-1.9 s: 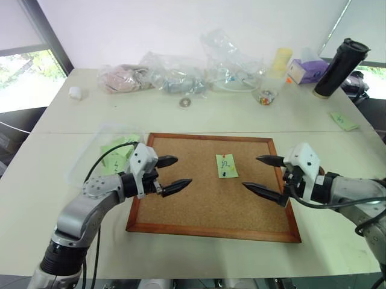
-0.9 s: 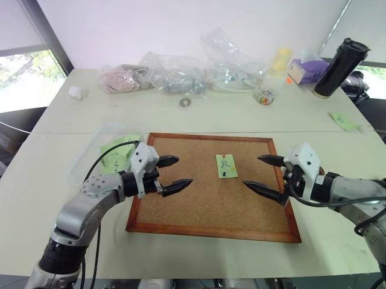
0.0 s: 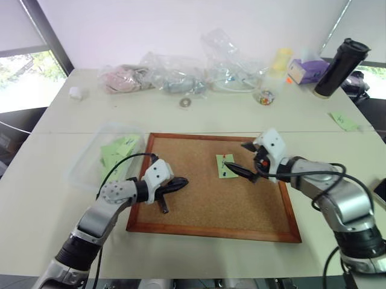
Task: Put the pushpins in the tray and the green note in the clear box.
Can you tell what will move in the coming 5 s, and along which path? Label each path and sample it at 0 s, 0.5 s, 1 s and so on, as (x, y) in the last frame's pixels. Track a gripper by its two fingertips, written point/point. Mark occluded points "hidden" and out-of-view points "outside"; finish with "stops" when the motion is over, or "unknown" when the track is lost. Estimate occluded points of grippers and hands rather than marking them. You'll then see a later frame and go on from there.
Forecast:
red pushpin: (224, 156) (227, 157) (227, 157) (235, 154) (279, 138) (313, 171) (301, 175) hidden hidden hidden (302, 176)
yellow pushpin: hidden hidden hidden (235, 169) (235, 169) (235, 169) (235, 169) (234, 169) (234, 169) (233, 169) (287, 138)
right gripper: (241, 144)/(224, 163) (234, 148)/(218, 163) (228, 153)/(222, 160) (235, 152)/(234, 154) (278, 137)/(277, 138) (313, 169)/(312, 171) (324, 173)/(295, 175) (289, 171)/(270, 173) (254, 168)/(246, 170) (233, 167)/(231, 169) (287, 136)/(286, 138)

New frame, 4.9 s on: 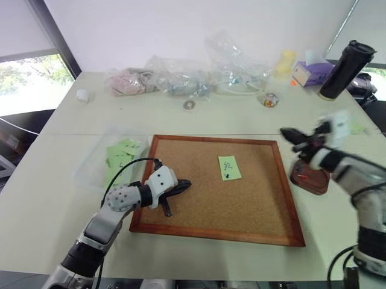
yellow pushpin: (282, 131) (311, 168) (313, 173) (314, 176) (312, 175) (309, 174) hidden hidden hidden hidden hidden
dark blue pushpin: (227, 176) (227, 176) (227, 176) (227, 176) (226, 176) (224, 176) (232, 166) (268, 162) (307, 169) hidden hidden
right gripper: (281, 128)/(280, 131) (310, 166)/(308, 168) (278, 164)/(269, 173) (248, 164)/(232, 179) (233, 167)/(219, 185) (226, 171)/(219, 179) (232, 164)/(231, 166) (268, 160)/(266, 162) (302, 165)/(299, 168) (275, 159)/(263, 168) (239, 155)/(221, 167)

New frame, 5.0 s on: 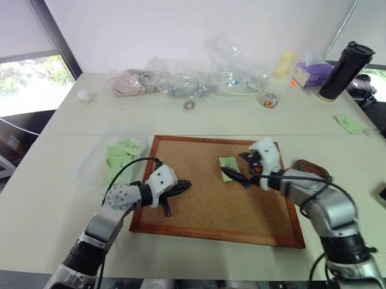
yellow pushpin: hidden (313, 176) (313, 176) (312, 176) (311, 176) (311, 175) (310, 174) (309, 174) hidden (306, 171) (307, 171)
green paper note: (230, 169) (229, 169) (229, 169) (226, 170) (223, 170) (220, 171) (216, 172) (212, 172) (209, 171) (206, 171) (206, 171)
left gripper: (191, 182)/(192, 184) (190, 182)/(191, 184) (190, 182)/(191, 184) (189, 182)/(190, 184) (189, 182)/(190, 184) (190, 176)/(193, 180) (193, 164)/(199, 172) (194, 156)/(205, 171) (193, 157)/(203, 172) (190, 160)/(199, 175) (186, 166)/(195, 183)
right gripper: (239, 155)/(221, 167) (231, 160)/(215, 168) (232, 164)/(217, 171) (229, 164)/(220, 169) (226, 164)/(223, 166) (222, 163)/(220, 165) (217, 162)/(214, 164) (214, 161)/(211, 163) (217, 163)/(215, 165) (218, 160)/(210, 171) (215, 157)/(201, 174)

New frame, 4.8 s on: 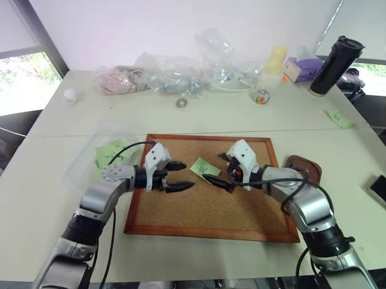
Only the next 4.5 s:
green paper note: (205, 171) (206, 172) (207, 173) (206, 177) (203, 178) (204, 178) (202, 164) (182, 151) (110, 150) (106, 166)
left gripper: (186, 166)/(195, 183) (185, 166)/(194, 183) (185, 165)/(194, 181) (188, 158)/(198, 175) (193, 159)/(202, 173) (197, 162)/(201, 172) (193, 151)/(196, 156) (172, 141)/(172, 142) (95, 138)/(99, 142) (87, 145)/(104, 155)
right gripper: (218, 155)/(202, 175) (210, 159)/(200, 172) (204, 163)/(200, 169) (204, 166)/(202, 168) (205, 161)/(204, 163) (210, 162)/(209, 164) (218, 158)/(217, 159) (222, 154)/(221, 156) (210, 155)/(209, 157) (213, 155)/(212, 157)

